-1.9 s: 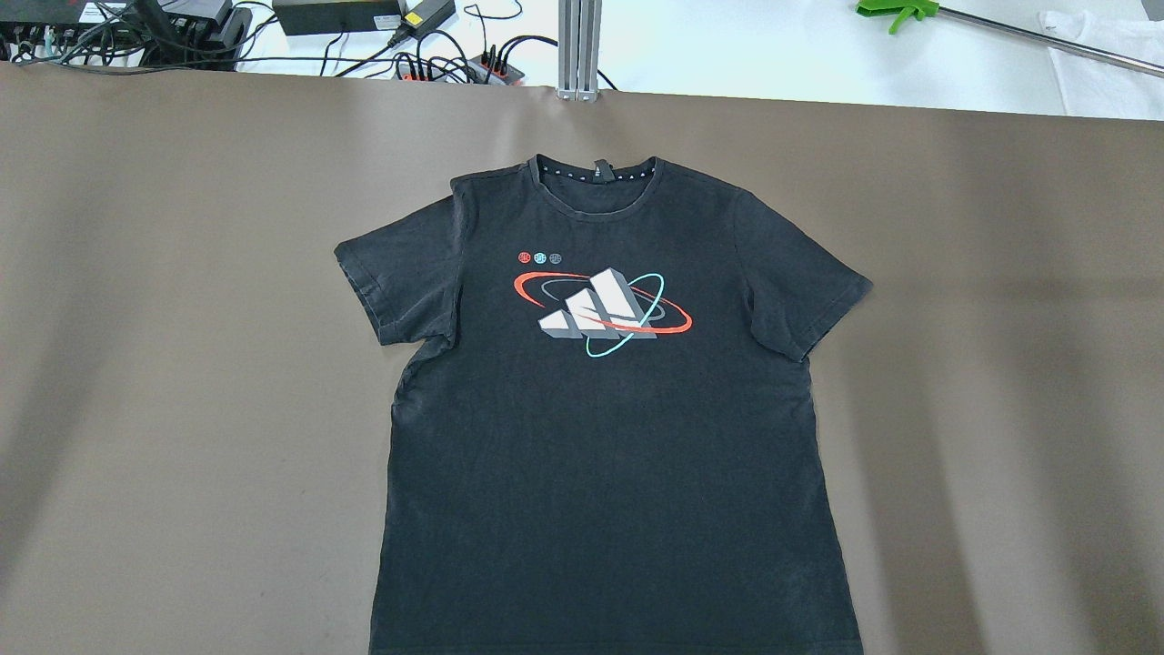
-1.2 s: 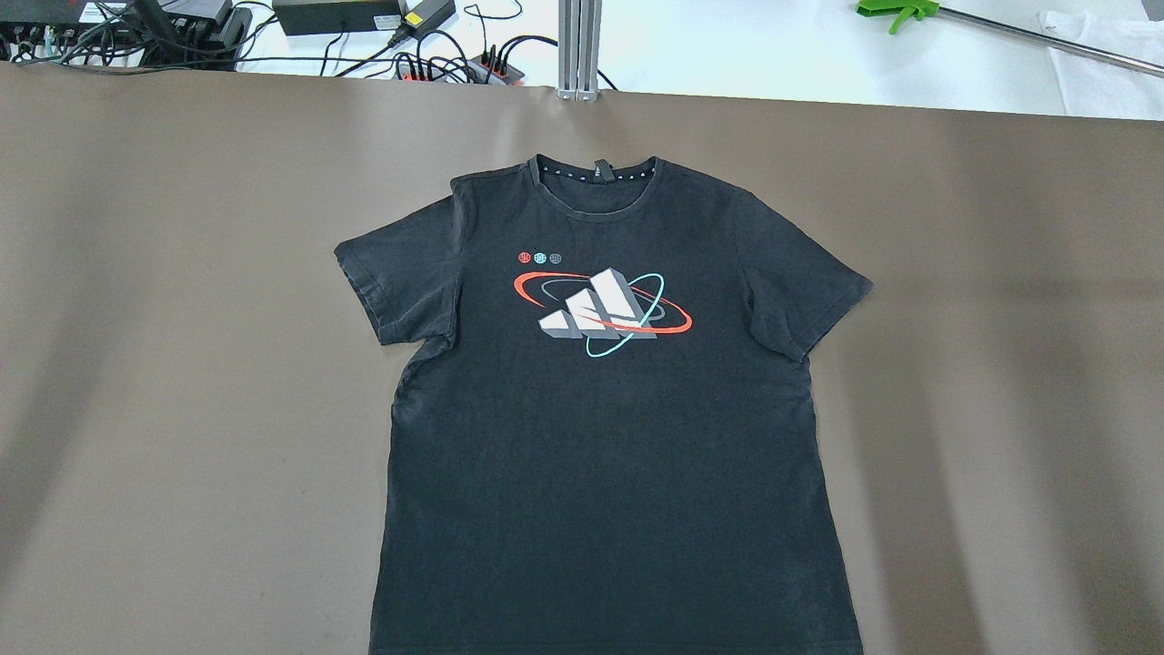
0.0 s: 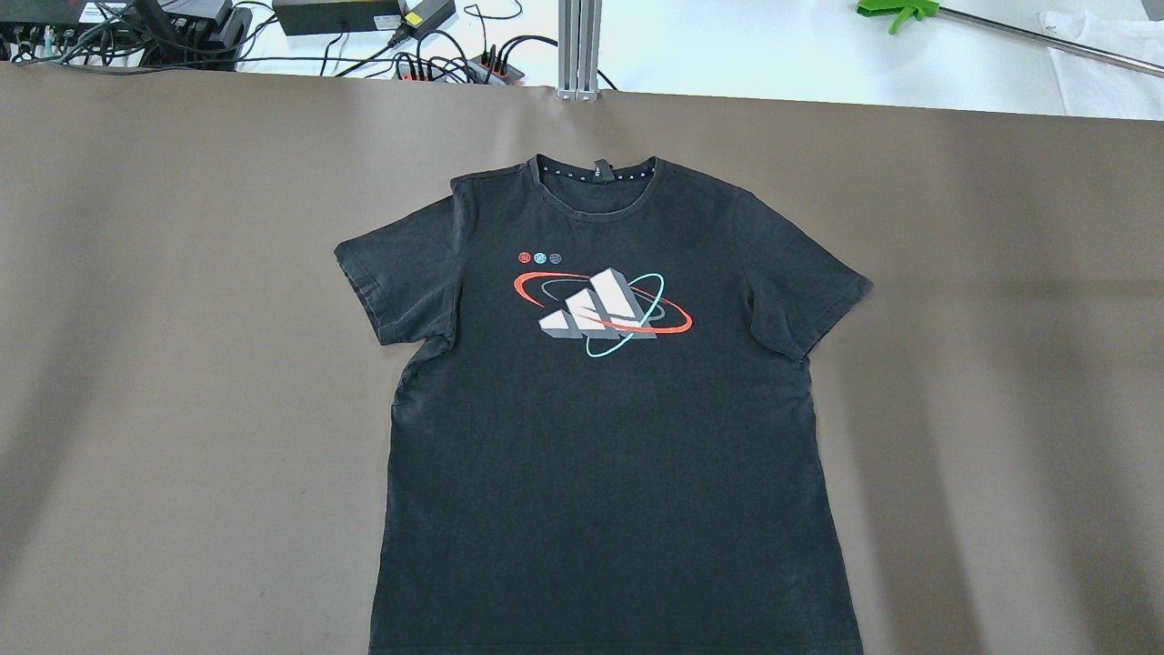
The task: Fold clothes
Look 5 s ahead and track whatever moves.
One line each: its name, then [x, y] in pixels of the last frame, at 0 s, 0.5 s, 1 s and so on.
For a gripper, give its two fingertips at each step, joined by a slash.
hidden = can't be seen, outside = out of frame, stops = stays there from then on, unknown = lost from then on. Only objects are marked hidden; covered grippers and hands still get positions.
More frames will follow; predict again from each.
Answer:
robot's left gripper: outside outside outside/[12, 105] [77, 108]/[149, 119] [216, 145]/[276, 143] [277, 146]/[335, 141] [327, 146]/[384, 142] [340, 147]/[397, 142] stops
robot's right gripper: outside outside outside [1150, 229]/outside [1045, 227]/[1111, 214] [957, 241]/[1016, 237] [913, 259]/[968, 258] [872, 269]/[926, 269] [845, 276]/[898, 276] [837, 281]/[887, 281] [846, 280]/[859, 280]

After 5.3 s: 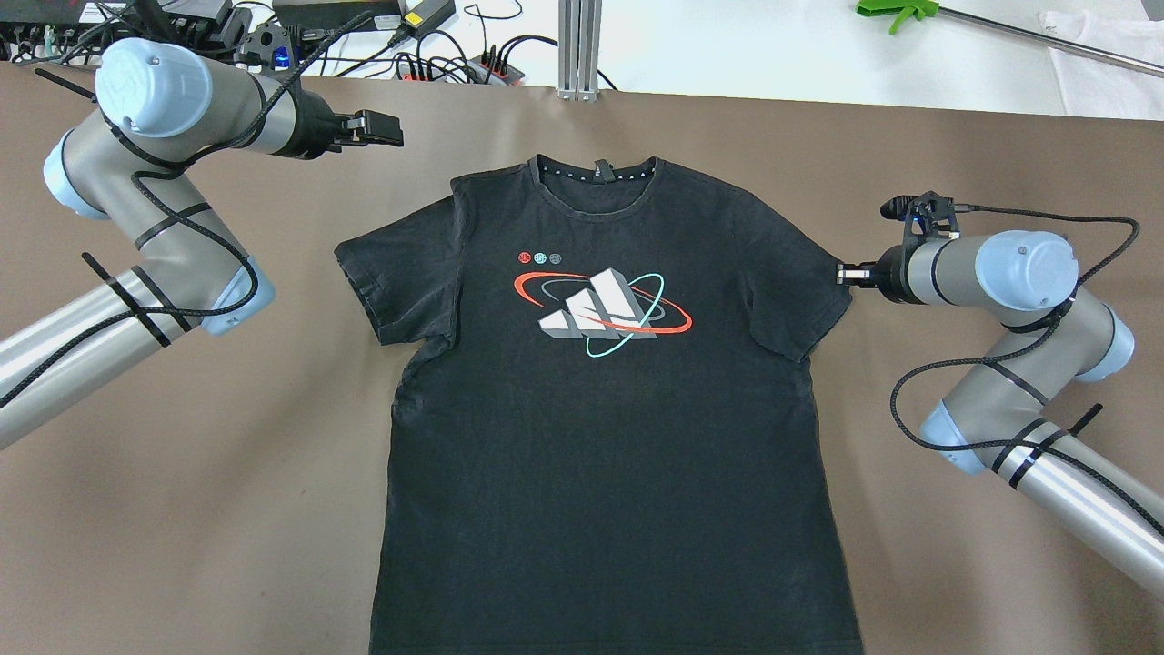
robot's left gripper: [343, 145]/[399, 139] [342, 142]/[399, 137] [341, 142]/[398, 136] [339, 139]/[396, 134] [339, 138]/[397, 132] [344, 142]/[401, 138] [341, 175]/[397, 181] [321, 204]/[375, 215] [312, 217]/[364, 230] [316, 227]/[369, 240] [322, 238]/[374, 251]
robot's right gripper: [840, 275]/[841, 275] [796, 233]/[797, 233] [719, 208]/[720, 208] [683, 223]/[684, 223] [676, 216]/[692, 220] [657, 203]/[708, 220] [677, 212]/[730, 229] [697, 221]/[749, 236] stops

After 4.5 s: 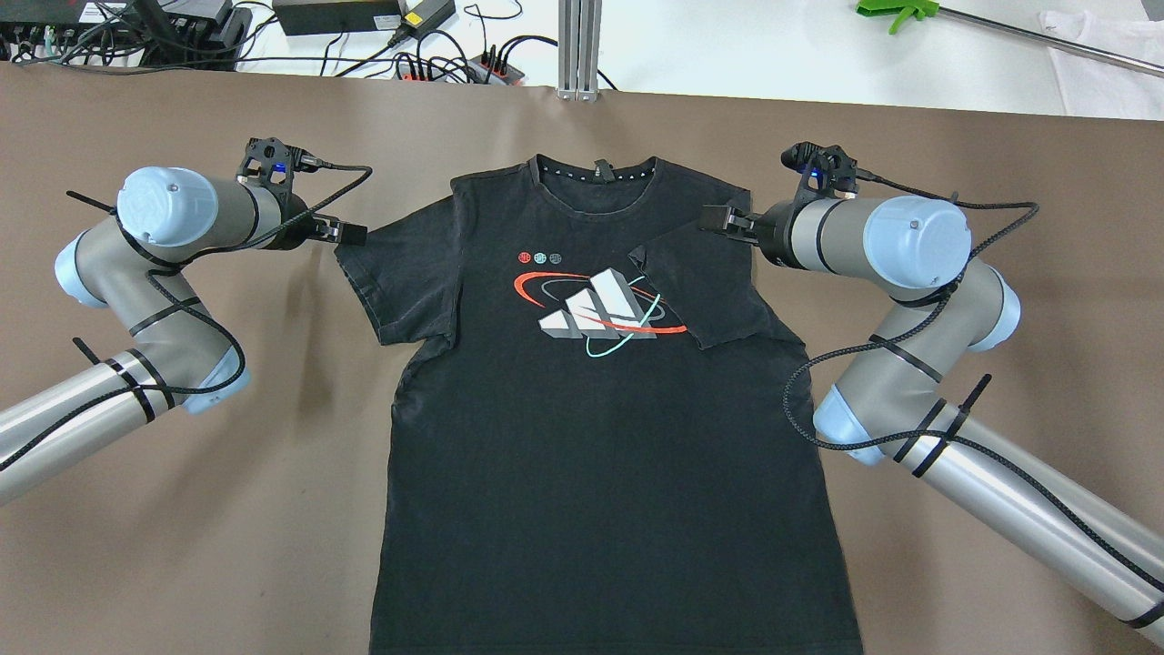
robot's left gripper: [317, 228]/[369, 241] [322, 238]/[374, 251] [331, 245]/[368, 255] [341, 249]/[363, 255] [362, 246]/[363, 246] [413, 230]/[414, 230] [535, 223]/[536, 223] [548, 214]/[550, 214] [538, 210]/[568, 208] [529, 190]/[594, 186] [509, 232]/[573, 222]
robot's right gripper: [702, 222]/[754, 237] [705, 224]/[757, 239] [705, 224]/[757, 239] [705, 224]/[758, 239] [706, 224]/[758, 239] [714, 229]/[766, 245] [726, 237]/[778, 253] [727, 238]/[779, 253] [728, 238]/[780, 252] [738, 240]/[789, 255] [802, 295]/[855, 313]

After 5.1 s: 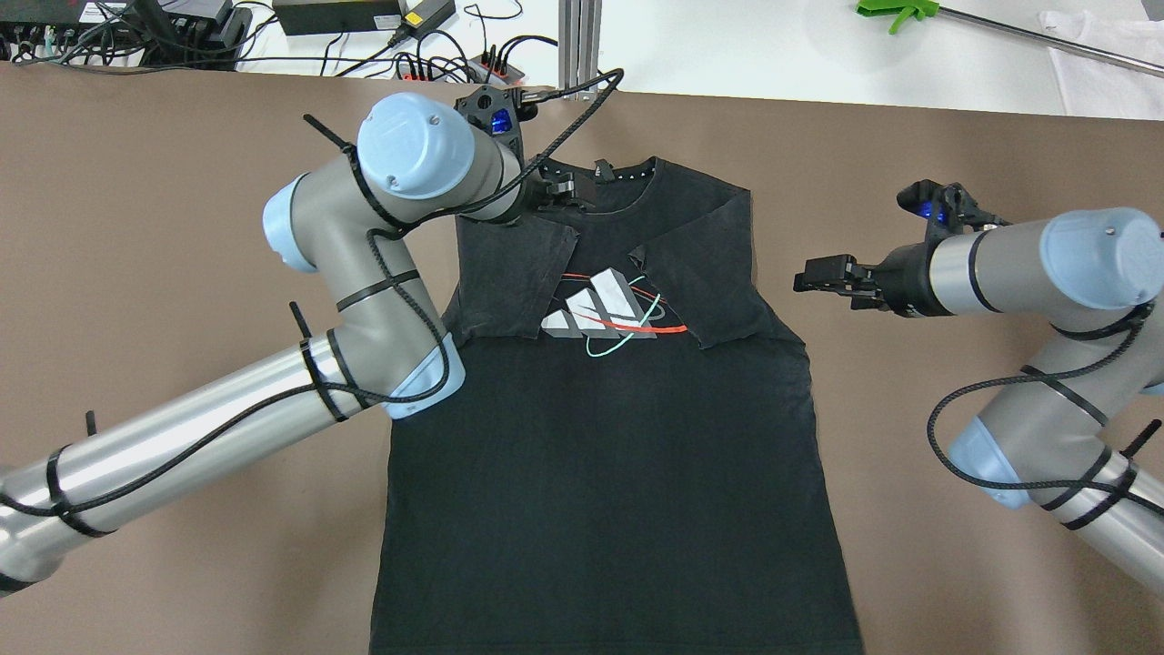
robot's left gripper: [501, 256]/[565, 243] [449, 335]/[512, 319] [424, 393]/[487, 379] [415, 402]/[477, 388] [409, 404]/[471, 390] [410, 404]/[472, 390] [411, 404]/[473, 390] [404, 415]/[466, 402] [397, 488]/[457, 476] [378, 599]/[440, 591] [343, 626]/[406, 619]
robot's right gripper: [809, 312]/[863, 331] [832, 396]/[885, 414] [832, 517]/[880, 525] [827, 587]/[873, 588] [823, 621]/[869, 620] [822, 629]/[857, 631] [832, 630]/[835, 631] [831, 630]/[832, 630] [835, 623]/[835, 623] [868, 583]/[868, 583] [868, 578]/[869, 578]

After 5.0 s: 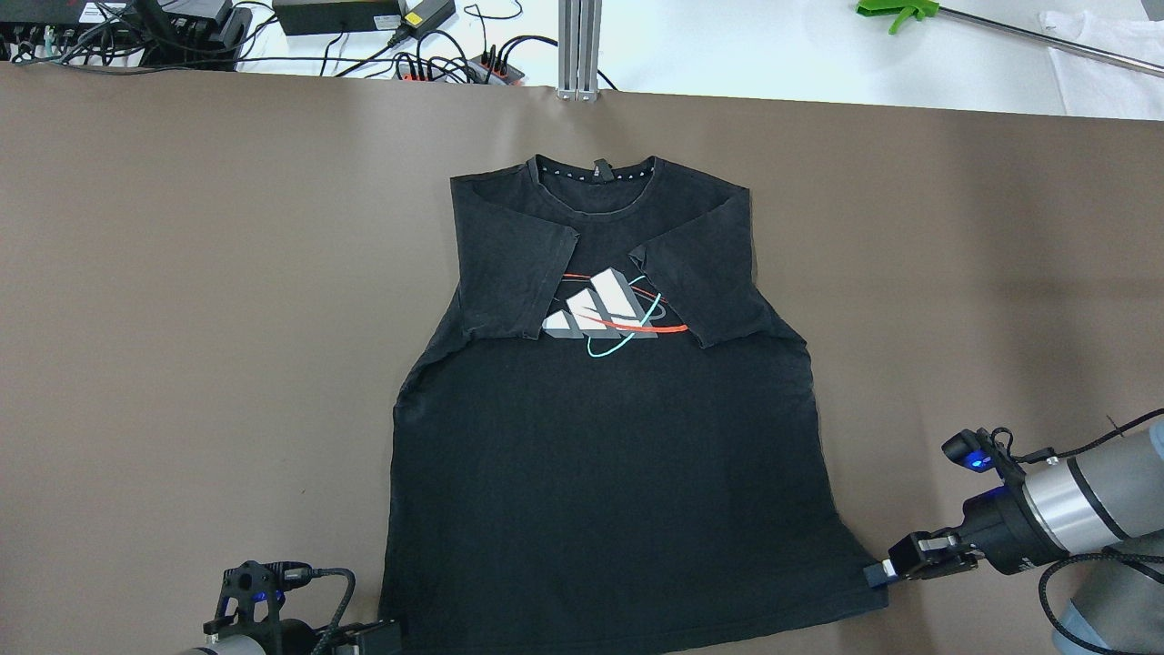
black printed T-shirt: [609, 424] [609, 424] [609, 424] [609, 424] [609, 424] [611, 430] [610, 449] [600, 470] [588, 435] [587, 405] [584, 386]
robot's left gripper: [343, 626]/[406, 619] [349, 646]/[412, 640] outside/[430, 650] [407, 649]/[425, 647] [411, 638]/[413, 638] [418, 648]/[421, 648] outside outside [314, 557]/[317, 557] [342, 454]/[344, 453] [369, 377]/[372, 376]
robot's right gripper: [868, 578]/[869, 578] [857, 573]/[858, 573] [854, 571]/[855, 571] [854, 570]/[854, 570] [851, 571]/[852, 571] [869, 600]/[870, 600] [915, 651]/[915, 651] [904, 622]/[905, 622] [883, 485]/[883, 485] [851, 373]/[851, 373] [823, 309]/[824, 309]

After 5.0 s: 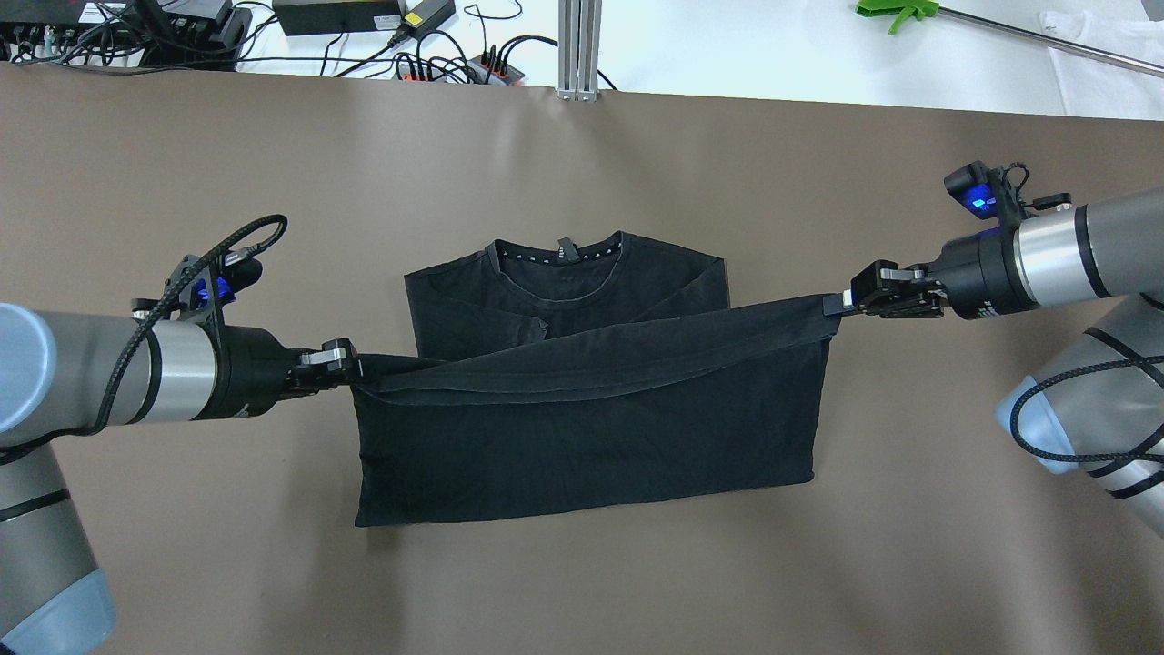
black printed T-shirt: [584, 386] [585, 378] [583, 370] [578, 361] stops
robot's left gripper: [369, 378]/[371, 377] [382, 325]/[384, 324] [393, 288]/[396, 287] [372, 255]/[374, 254] [362, 250]/[364, 249] [376, 239]/[378, 238] [395, 234]/[397, 233] [395, 234]/[401, 231] [365, 235]/[413, 217] [354, 225]/[414, 202] [351, 215]/[411, 191]
robot's right gripper: [823, 309]/[824, 309] [804, 291]/[805, 291] [790, 262]/[790, 263] [790, 240]/[791, 240] [799, 245]/[800, 245] [793, 239]/[793, 239] [776, 236]/[777, 236] [773, 240]/[778, 242] [765, 234]/[810, 253] [774, 275]/[822, 298] [752, 366]/[800, 389]

